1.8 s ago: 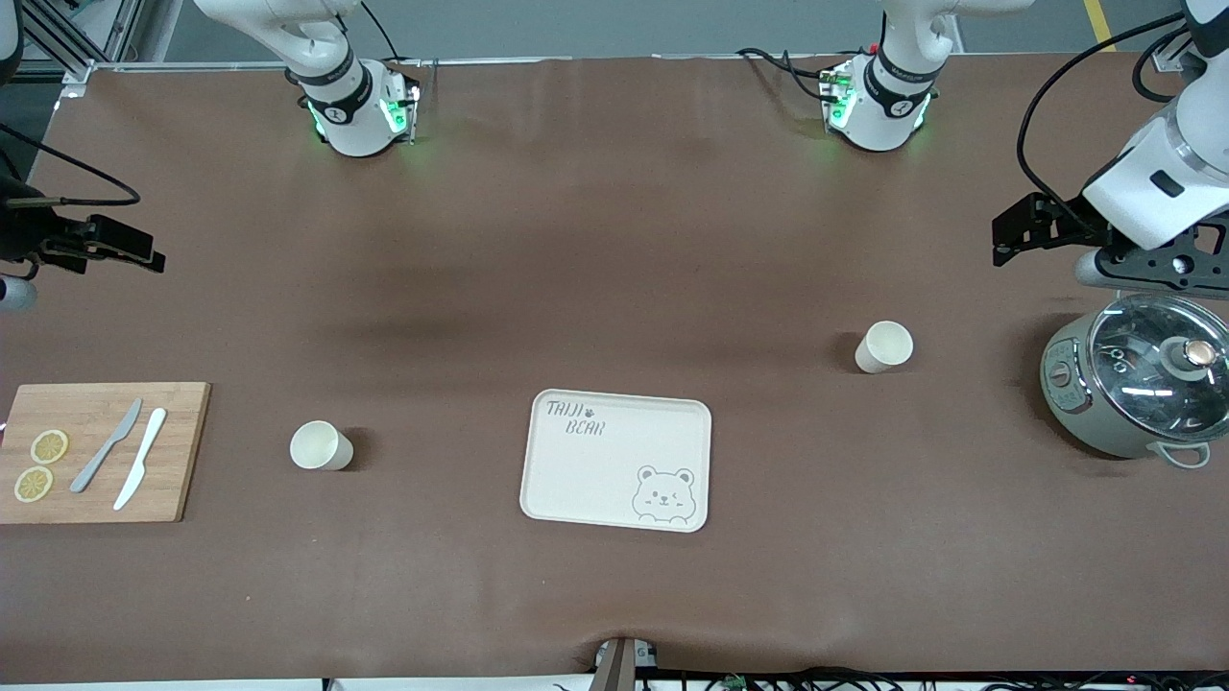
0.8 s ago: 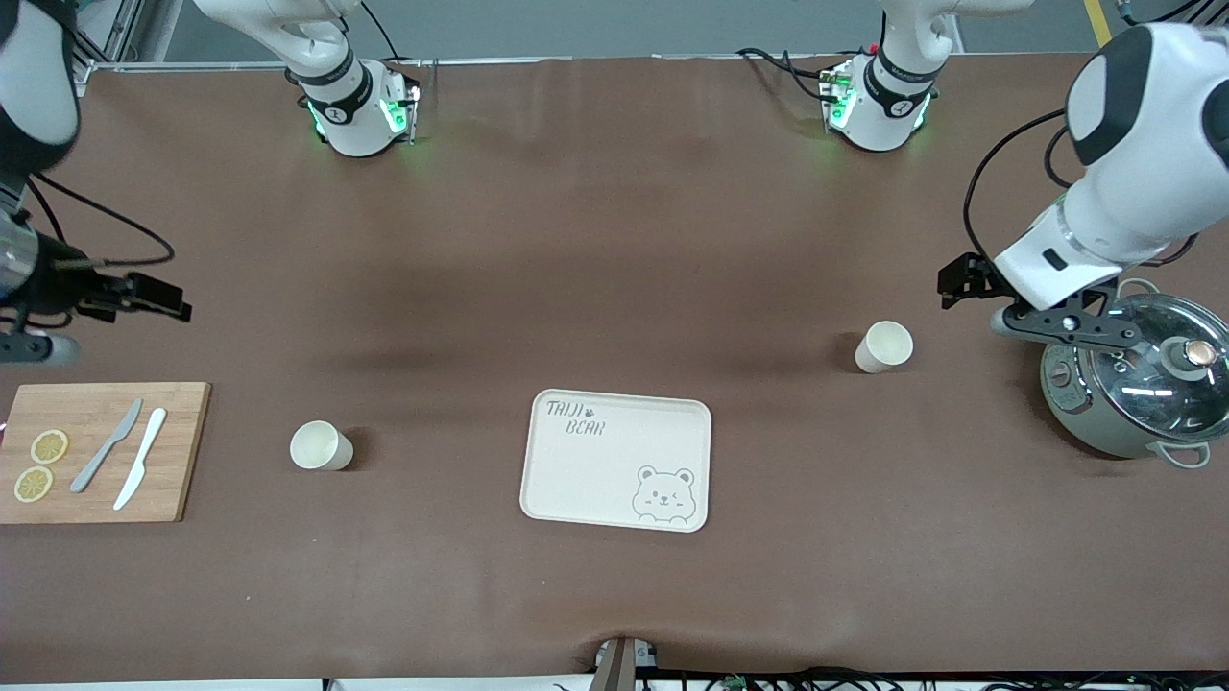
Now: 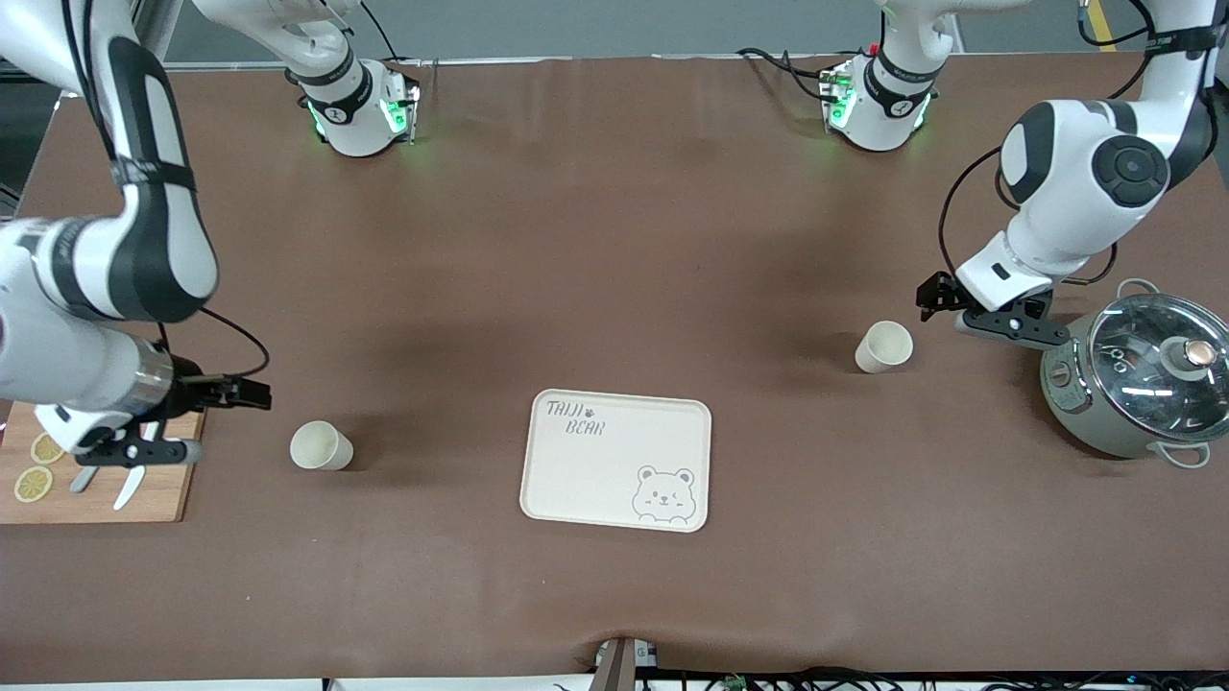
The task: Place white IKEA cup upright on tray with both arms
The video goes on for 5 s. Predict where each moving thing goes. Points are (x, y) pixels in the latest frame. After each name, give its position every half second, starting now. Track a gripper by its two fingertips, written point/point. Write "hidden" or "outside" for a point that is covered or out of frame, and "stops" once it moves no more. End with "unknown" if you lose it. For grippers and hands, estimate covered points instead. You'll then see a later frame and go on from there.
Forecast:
white cup: (321, 445) (321, 445) (321, 445) (321, 445) (321, 445) (321, 445) (321, 445) (325, 445) (325, 445) (348, 443) (401, 438)
white cup: (883, 345) (883, 345) (883, 345) (883, 345) (883, 345) (883, 345) (882, 343) (867, 366) (787, 390) (732, 409) (690, 418)
robot's left gripper: (924, 318)/(983, 330) (907, 328)/(961, 338) (898, 340)/(950, 351) (894, 343)/(945, 354) (887, 343)/(938, 354) (887, 346)/(918, 353) (896, 352)/(898, 353) (882, 375)/(884, 376) (803, 397)/(805, 397) (730, 417)/(733, 416) (704, 422)/(707, 421)
robot's right gripper: (206, 405)/(267, 403) (238, 431)/(295, 429) (247, 443)/(303, 440) (254, 453)/(309, 449) (266, 453)/(319, 448) (276, 452)/(328, 446) (288, 453)/(324, 448) (310, 451)/(312, 451) (309, 453)/(312, 453) (321, 448)/(324, 448) (394, 437)/(396, 437)

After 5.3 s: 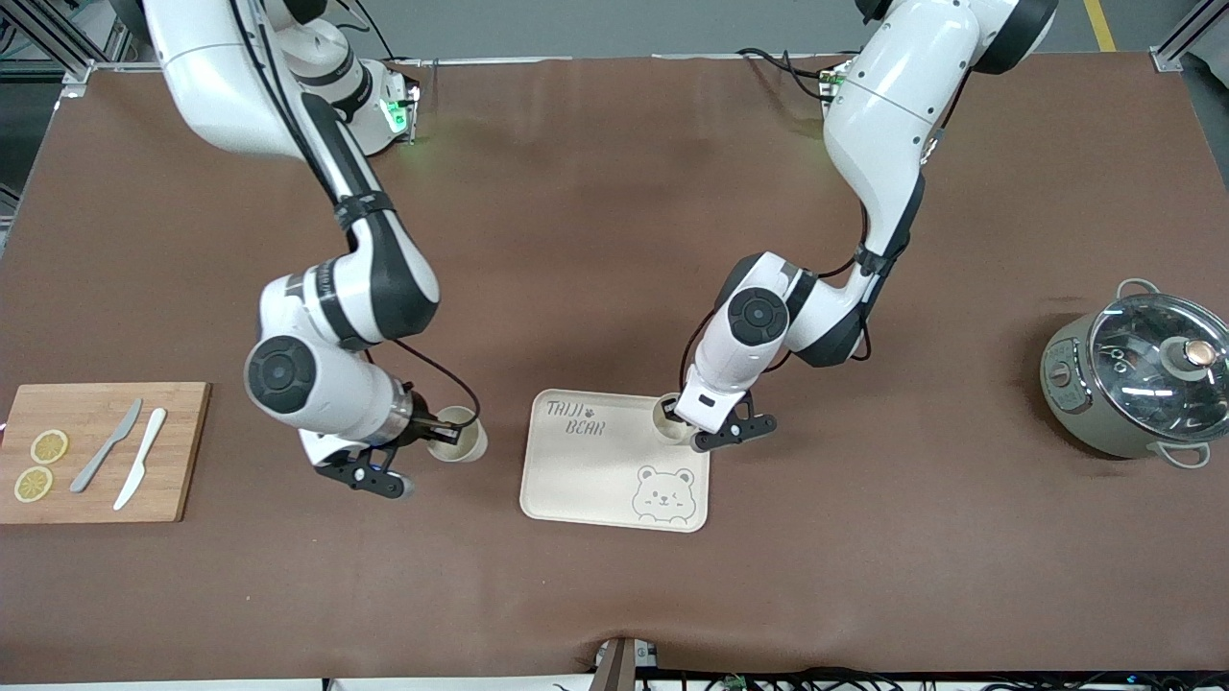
white cup: (457, 434) (510, 442) (538, 447) (549, 451) stops
robot's left gripper: (687, 420)/(689, 419) (680, 421)/(695, 418) (663, 426)/(709, 413) (676, 413)/(727, 398) (730, 410)/(786, 397) (855, 410)/(919, 410) (923, 418)/(988, 420) (954, 382)/(1027, 384) (996, 311)/(1077, 317) (1023, 271)/(1108, 277) (1013, 254)/(1097, 263)
robot's right gripper: (441, 433)/(443, 433) (501, 440)/(503, 441) (532, 446)/(534, 447) (539, 447)/(541, 448) (541, 446)/(543, 447) (536, 444)/(550, 450) (519, 435)/(563, 455) (505, 434)/(551, 456) (459, 376)/(514, 398) (318, 293)/(383, 309) (134, 261)/(204, 268)

